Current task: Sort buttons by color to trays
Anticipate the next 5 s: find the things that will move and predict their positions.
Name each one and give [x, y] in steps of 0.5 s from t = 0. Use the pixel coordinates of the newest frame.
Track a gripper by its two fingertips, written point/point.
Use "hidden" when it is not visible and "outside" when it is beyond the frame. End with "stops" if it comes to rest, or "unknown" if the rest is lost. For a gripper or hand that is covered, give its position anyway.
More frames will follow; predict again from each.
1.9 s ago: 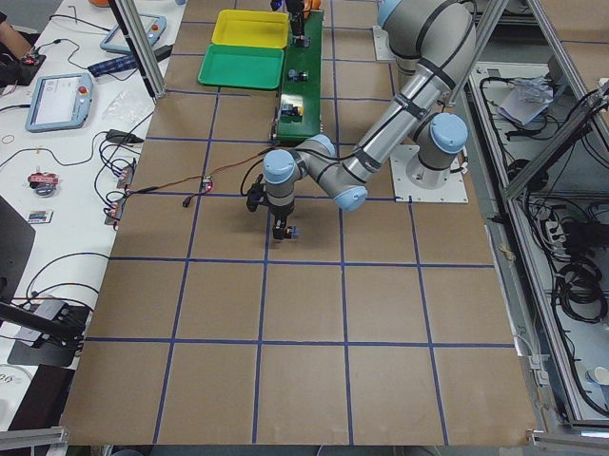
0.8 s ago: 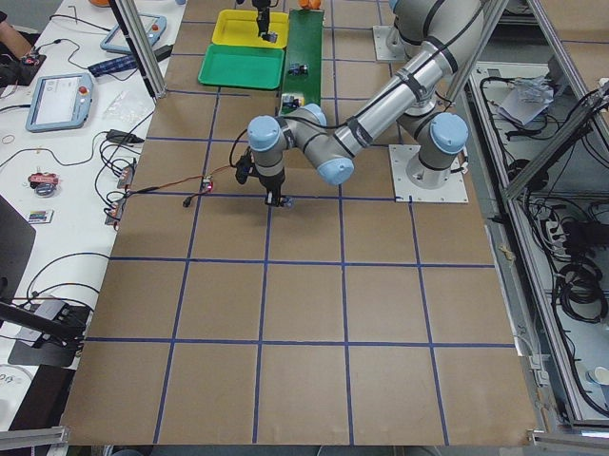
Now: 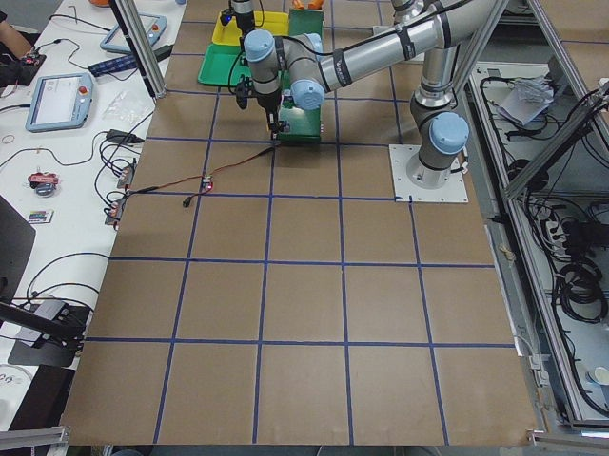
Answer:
yellow push button: [280, 126] [289, 119] [292, 122] [294, 124] [294, 121] [294, 117] [294, 113] [295, 109] [295, 105] [295, 100] [295, 97]
yellow push button: [293, 96] hidden hidden hidden [296, 82] [296, 79] [296, 76] [296, 73] [296, 69] [296, 67] [297, 64]
robot's left gripper: [276, 132]/[276, 125] [285, 124]/[285, 117] [290, 126]/[290, 120] [292, 130]/[292, 116] [284, 117]/[284, 98] [295, 95]/[294, 75] [309, 85]/[307, 66] stops
robot's right gripper: [249, 61]/[253, 53] [271, 40]/[274, 29] [291, 28]/[292, 17] [296, 25]/[297, 16] [294, 25]/[296, 16] [295, 29]/[297, 20] [294, 32]/[296, 25] [295, 33]/[297, 25] [295, 33]/[298, 26] stops

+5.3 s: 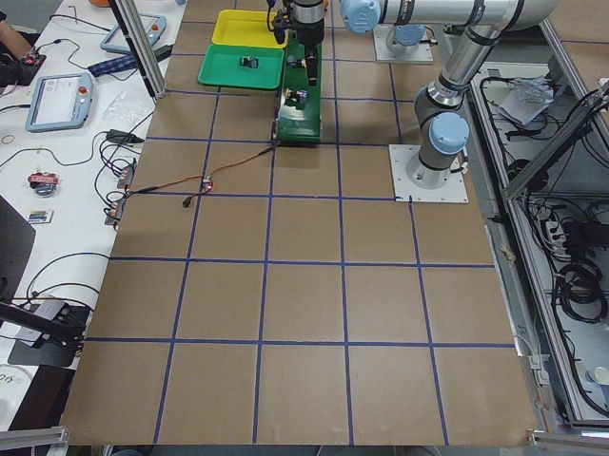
yellow push button: [295, 95] [295, 92] [296, 88] [296, 85] [297, 81] [297, 78] [297, 74] [297, 71] [297, 68] [297, 64] [298, 61]
yellow push button: [297, 62] [297, 59] [297, 56] [297, 54] [297, 51] [297, 48] [297, 45] [297, 42] [298, 40] hidden hidden
green push button: hidden hidden [245, 44] [243, 47] [240, 52] stops
robot's right gripper: [297, 39]/[299, 30] [291, 32]/[292, 27] [253, 34]/[255, 29] [238, 52]/[241, 44] [252, 36]/[255, 23] [286, 27]/[289, 17] [291, 28]/[295, 21] [293, 29]/[296, 23] [293, 30]/[296, 24] [294, 32]/[297, 26] [293, 35]/[296, 29]

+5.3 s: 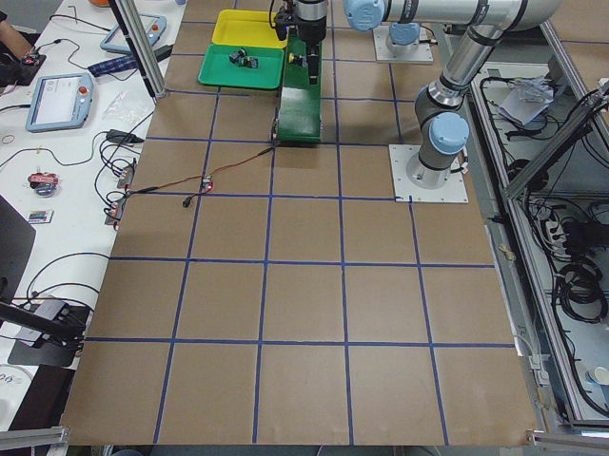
yellow push button: [298, 59] [298, 55] [298, 53] [298, 50] [298, 46] [298, 44] [298, 41] [299, 38] hidden hidden hidden
yellow push button: hidden hidden [266, 15] [263, 25] [262, 33] stops
robot's right gripper: [294, 35]/[296, 31] [286, 25]/[287, 22] [260, 16]/[261, 11] [264, 19]/[267, 9] [287, 27]/[290, 18] [291, 31]/[294, 24] [291, 31]/[295, 25] [292, 32]/[295, 26] [294, 34]/[297, 28] stops

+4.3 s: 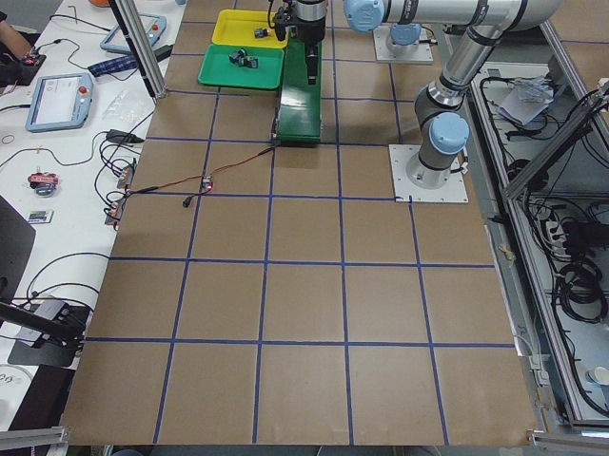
robot's right gripper: [295, 35]/[298, 29] [298, 37]/[299, 33] [281, 22]/[282, 19] [256, 22]/[258, 18] [263, 2]/outside outside outside outside outside outside outside

